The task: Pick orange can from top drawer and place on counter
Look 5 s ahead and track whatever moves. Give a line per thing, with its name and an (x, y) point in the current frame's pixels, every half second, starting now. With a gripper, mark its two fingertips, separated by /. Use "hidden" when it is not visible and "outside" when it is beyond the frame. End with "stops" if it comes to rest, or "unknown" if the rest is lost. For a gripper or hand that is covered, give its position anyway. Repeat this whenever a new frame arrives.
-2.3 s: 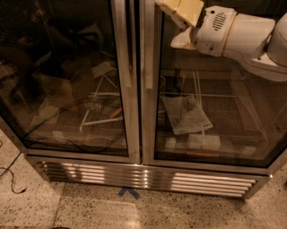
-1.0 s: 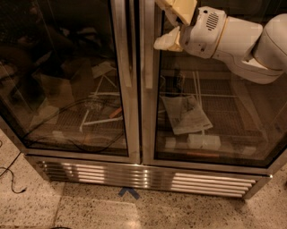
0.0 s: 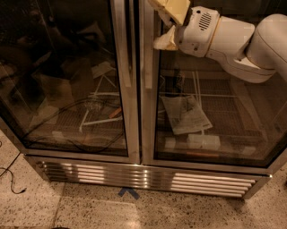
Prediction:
robot gripper with yellow fingers: (150, 46)/(143, 0) (147, 41)/(138, 0) (147, 40)/(137, 0) (147, 40)/(137, 0) (147, 39)/(132, 0) (146, 38)/(129, 4) (146, 36)/(133, 15) (143, 32)/(134, 17) (133, 21)/(131, 16) stops

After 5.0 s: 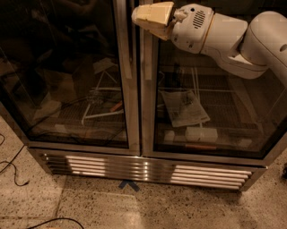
robot gripper with yellow fingers: (135, 21)/(133, 16) (141, 30)/(137, 8) (148, 39)/(141, 0) (149, 35)/(143, 0) (151, 30)/(146, 0) (157, 25)/(155, 0) (157, 27)/(157, 0) (153, 31)/(157, 0) (149, 35)/(153, 0) (147, 38)/(147, 0) (146, 38)/(144, 0)

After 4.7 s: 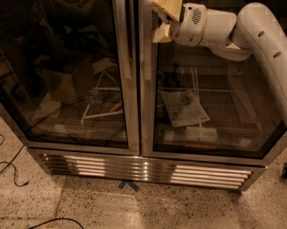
robot gripper with yellow fingers: (146, 39)/(145, 0) (146, 38)/(142, 3) (145, 35)/(138, 11) (145, 34)/(136, 18) (140, 29)/(135, 19) (136, 23)/(135, 19) (136, 23)/(135, 19) (139, 23)/(137, 12) (142, 24)/(141, 7) (146, 26)/(147, 4) (150, 28)/(152, 0)

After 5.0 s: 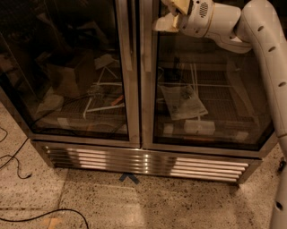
robot gripper with yellow fingers: (150, 28)/(152, 0) (147, 26)/(150, 0) (144, 24)/(147, 0) (144, 23)/(145, 0) (144, 22)/(137, 2) (140, 17)/(135, 5) (136, 12)/(134, 8) (136, 12)/(134, 8) (136, 12)/(134, 8) (140, 18)/(141, 4) (144, 24)/(147, 0)

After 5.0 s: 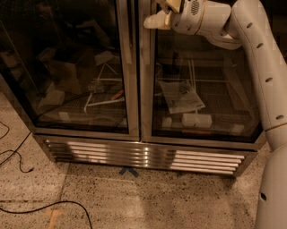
robot gripper with yellow fingers: (144, 24)/(147, 0) (160, 22)/(164, 0) (176, 21)/(182, 0) (189, 24)/(200, 0) (200, 31)/(220, 0) (221, 47)/(256, 0) (232, 55)/(275, 0) (234, 51)/(281, 0) (248, 36)/(284, 0) outside outside

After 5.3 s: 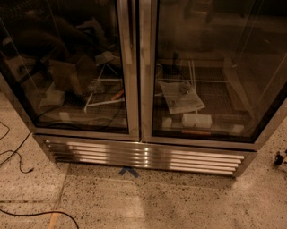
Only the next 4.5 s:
robot gripper with yellow fingers: outside (279, 76)/(285, 17) (279, 85)/(285, 27) stops

